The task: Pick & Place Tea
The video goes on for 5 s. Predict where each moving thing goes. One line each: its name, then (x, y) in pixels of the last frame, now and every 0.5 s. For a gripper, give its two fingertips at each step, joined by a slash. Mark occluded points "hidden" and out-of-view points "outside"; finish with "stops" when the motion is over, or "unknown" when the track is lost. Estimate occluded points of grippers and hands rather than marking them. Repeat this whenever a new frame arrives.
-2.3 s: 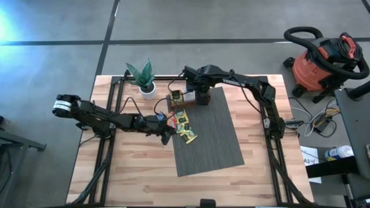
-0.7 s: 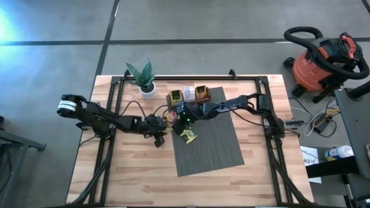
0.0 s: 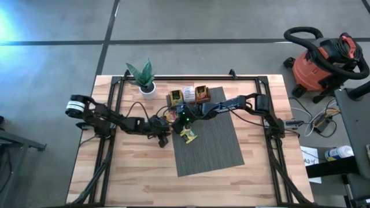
red and orange tea packet: (171, 117) (171, 116) (171, 116) (171, 114) (171, 95) (166, 82) (163, 80) (162, 81) (168, 90) (174, 103) (183, 105)
robot's left gripper: (168, 131)/(169, 135) (168, 131)/(170, 135) (168, 130)/(169, 134) (158, 124)/(160, 127) (155, 113)/(155, 113) (151, 95)/(151, 95) (161, 84)/(160, 85) (162, 84)/(161, 85) (162, 86)/(162, 86) (168, 107)/(168, 107) (180, 109)/(180, 109)
robot's right gripper: (173, 124)/(176, 122) (172, 128)/(172, 127) (172, 124)/(172, 124) (172, 121)/(172, 121) (171, 101)/(171, 101) (173, 81)/(173, 81) (170, 82)/(170, 82) (170, 83)/(170, 83) (173, 90)/(173, 90) (183, 107)/(183, 104) (188, 103)/(188, 99)

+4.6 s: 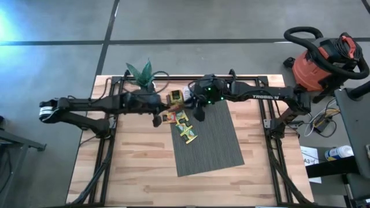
red and orange tea packet: (176, 107) (185, 104) (186, 104) (188, 103) (190, 102) (196, 97) (199, 93) stops
robot's left gripper: (169, 107)/(169, 107) (182, 109)/(182, 109) (187, 108)/(187, 108) (188, 107)/(188, 107) (189, 106)/(189, 107) (181, 103)/(183, 107) (166, 99)/(169, 103) (159, 92)/(162, 95) (157, 89)/(161, 91) (156, 88)/(160, 90) (160, 99)/(163, 101)
robot's right gripper: (184, 107)/(184, 103) (189, 104)/(189, 100) (190, 106)/(191, 102) (191, 107)/(191, 104) (192, 103)/(192, 103) (198, 90)/(198, 90) (200, 93)/(200, 93) (201, 93)/(201, 93) (202, 91)/(202, 91) (202, 95)/(202, 94) (202, 94)/(202, 90)

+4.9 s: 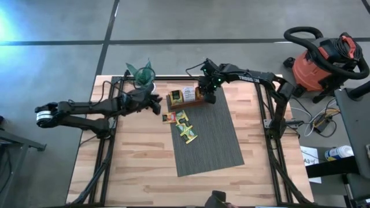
robot's left gripper: (159, 95)/(162, 98) (159, 101)/(162, 104) (159, 102)/(161, 104) (159, 102)/(161, 104) (159, 102)/(161, 104) (159, 102)/(161, 104) (159, 102)/(162, 104) (162, 104)/(164, 105) (162, 103)/(164, 104) (163, 117)/(166, 118) (160, 121)/(163, 122)
robot's right gripper: (202, 95)/(203, 91) (202, 92)/(203, 89) (201, 91)/(202, 88) (200, 91)/(201, 87) (198, 90)/(198, 87) (195, 97)/(195, 93) (193, 103)/(193, 99) (193, 105)/(194, 102) (193, 106)/(193, 103) stops

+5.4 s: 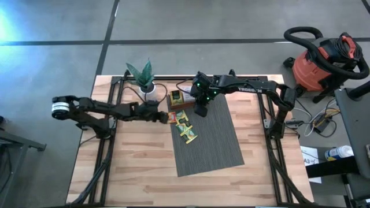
red and orange tea packet: (169, 118) (170, 120) (165, 129) (163, 135) (164, 136) stops
robot's left gripper: (166, 116)/(168, 117) (165, 121)/(168, 122) (157, 130)/(159, 132) (159, 135)/(160, 139) (156, 128)/(159, 131) (154, 132)/(157, 134) (154, 134)/(158, 135) (156, 134)/(159, 135) (158, 135)/(161, 135) (161, 135)/(163, 136) (163, 135)/(163, 135)
robot's right gripper: (194, 107)/(194, 105) (193, 107)/(193, 104) (193, 107)/(193, 104) (186, 117)/(187, 115) (180, 133)/(180, 131) (175, 135)/(176, 133) (173, 135)/(174, 133) (170, 137)/(171, 135) stops

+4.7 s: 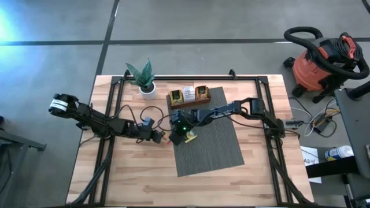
red and orange tea packet: (165, 138) (166, 134) (167, 131) (168, 128) (168, 128) (168, 127) hidden (197, 92) (201, 92) stops
robot's left gripper: (162, 135)/(163, 136) (165, 135)/(165, 135) (166, 126)/(166, 126) (166, 126)/(166, 126) (166, 126)/(166, 126) (167, 126)/(167, 126) (164, 119)/(166, 123) (155, 116)/(158, 120) (154, 116)/(157, 120) (153, 114)/(157, 117) (153, 113)/(157, 116)
robot's right gripper: (171, 138)/(172, 137) (170, 133)/(171, 130) (169, 126)/(169, 123) (171, 127)/(170, 124) (170, 127)/(169, 124) (170, 126)/(170, 126) (173, 117)/(173, 117) (193, 93)/(193, 93) (204, 92)/(204, 92) stops

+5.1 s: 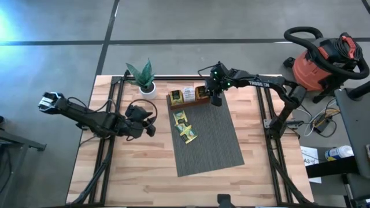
green and yellow tea packet: (180, 117) (180, 117) (180, 117) (180, 117) (180, 117) (179, 117) (178, 115) (173, 102) (171, 93) (182, 67) (185, 63)
robot's left gripper: (153, 113)/(157, 116) (160, 112)/(163, 115) (175, 117)/(178, 121) (175, 118)/(177, 123) (179, 120)/(180, 124) (179, 121)/(181, 125) (180, 118)/(182, 122) (170, 104)/(173, 109) (167, 101)/(171, 105) (155, 92)/(159, 93) (162, 83)/(162, 83)
robot's right gripper: (205, 95)/(205, 94) (201, 95)/(201, 92) (193, 116)/(195, 114) (192, 118)/(195, 117) (185, 119)/(188, 118) (181, 119)/(183, 118) (182, 118)/(182, 118) (177, 103)/(177, 103) (173, 97)/(173, 97) (181, 73)/(181, 73) (191, 68)/(191, 68)

